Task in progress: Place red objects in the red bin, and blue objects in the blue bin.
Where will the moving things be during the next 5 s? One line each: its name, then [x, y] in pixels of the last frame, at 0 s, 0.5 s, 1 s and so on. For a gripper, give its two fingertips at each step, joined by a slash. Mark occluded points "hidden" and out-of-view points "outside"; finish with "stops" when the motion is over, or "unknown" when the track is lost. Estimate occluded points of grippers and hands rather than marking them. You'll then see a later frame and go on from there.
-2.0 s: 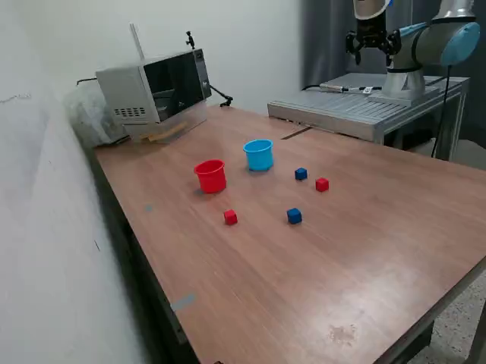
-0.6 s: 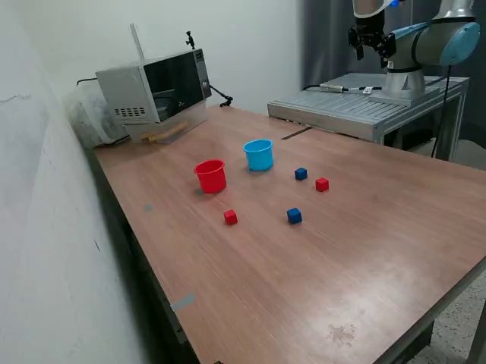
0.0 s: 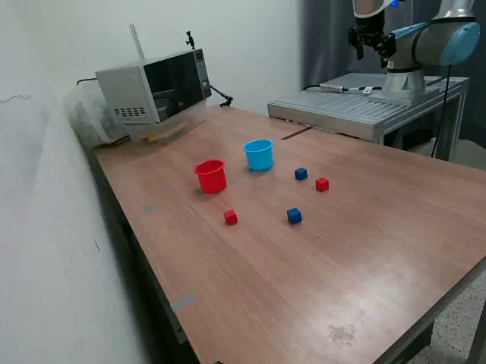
gripper: [362, 58]/[384, 65] [362, 58]/[384, 65] [362, 58]/[384, 65] [360, 58]/[383, 65] [347, 55]/[371, 62] [346, 57]/[379, 59] [333, 108]/[368, 115] [298, 143]/[328, 156] [269, 173]/[294, 192] [232, 175]/[246, 194] [238, 179]/[252, 198]

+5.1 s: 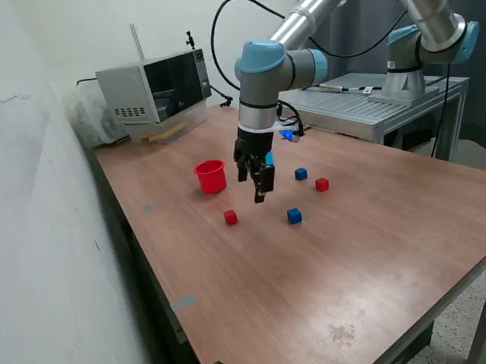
red cube: [230, 217] [230, 217] [230, 217] [230, 217] [230, 217] [230, 217] [230, 217] [230, 217] [229, 217] [224, 201] [214, 174]
gripper: [243, 181]/[258, 200] [258, 193]/[278, 212] [247, 198]/[264, 218] [228, 193]/[241, 213] [228, 197]/[240, 217] [228, 201]/[241, 221] [226, 204]/[238, 224] [223, 206]/[235, 226] [228, 220]/[228, 220] [225, 205]/[225, 205] [208, 154]/[208, 154]

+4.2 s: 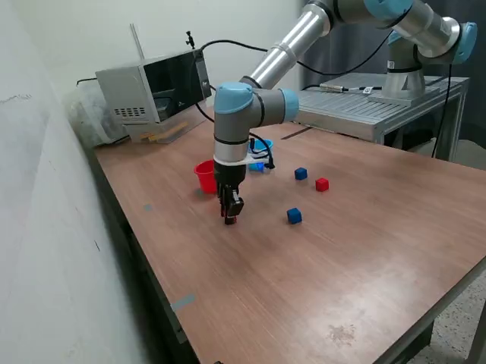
red cube: [229, 217] [220, 190] [211, 164] [201, 137] [212, 146] [215, 152] [211, 155] hidden hidden hidden hidden
gripper: [228, 219]/[228, 219] [219, 182]/[219, 182] [201, 144]/[201, 144] [199, 139]/[199, 139] [210, 147]/[210, 147] [213, 154]/[213, 154] [209, 156]/[209, 156] [206, 155]/[206, 155] [205, 141]/[208, 157] [221, 113]/[231, 127] [264, 127]/[281, 141]

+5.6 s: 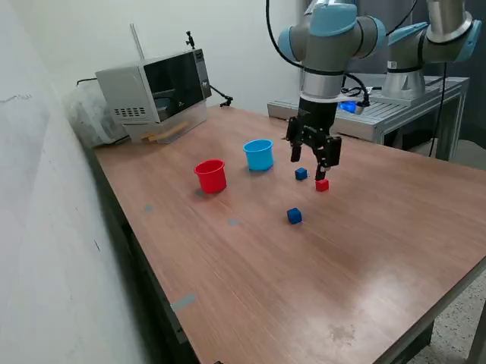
blue cube: [294, 215] [294, 215] [294, 215] [294, 215] [294, 215] [294, 215] [294, 215] [293, 215] [292, 214] [274, 179] [257, 136]
gripper: [297, 161]/[320, 178] [313, 179]/[339, 198] [306, 188]/[331, 208] [295, 197]/[316, 218] [289, 200]/[309, 221] [287, 202]/[306, 224] [286, 204]/[305, 225] [294, 219]/[294, 219] [294, 219]/[294, 219] [274, 184]/[274, 184] [254, 134]/[254, 134]

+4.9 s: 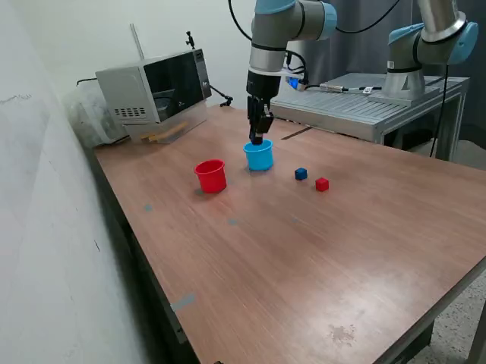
blue cube: [256, 138] [260, 127] [264, 121] [266, 123] [263, 126] [261, 127] [259, 131] hidden hidden hidden hidden
gripper: [255, 141]/[255, 141] [257, 122]/[257, 122] [264, 123]/[264, 123] [265, 124]/[265, 124] [261, 128]/[261, 128] [258, 129]/[258, 129] [257, 129]/[257, 129] [255, 118]/[259, 132] [261, 119]/[266, 134] [279, 116]/[291, 131] [297, 128]/[312, 144]

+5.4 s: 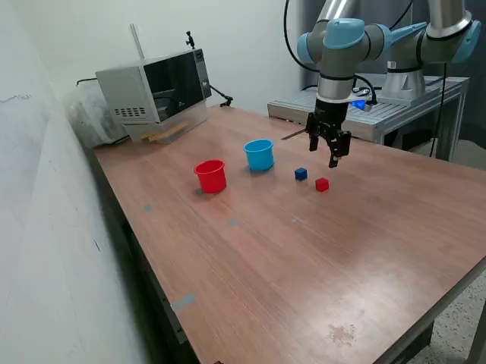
red cube: [322, 184] [322, 184] [322, 184] [322, 184] [322, 184] [322, 184] [322, 184] [322, 184] [309, 169] [290, 143] [270, 118]
gripper: [315, 151]/[333, 166] [322, 166]/[342, 181] [320, 171]/[340, 186] [314, 174]/[334, 190] [311, 174]/[329, 190] [312, 175]/[331, 190] [314, 175]/[333, 191] [323, 187]/[323, 187] [322, 186]/[322, 186] [307, 151]/[307, 151] [273, 121]/[273, 121]

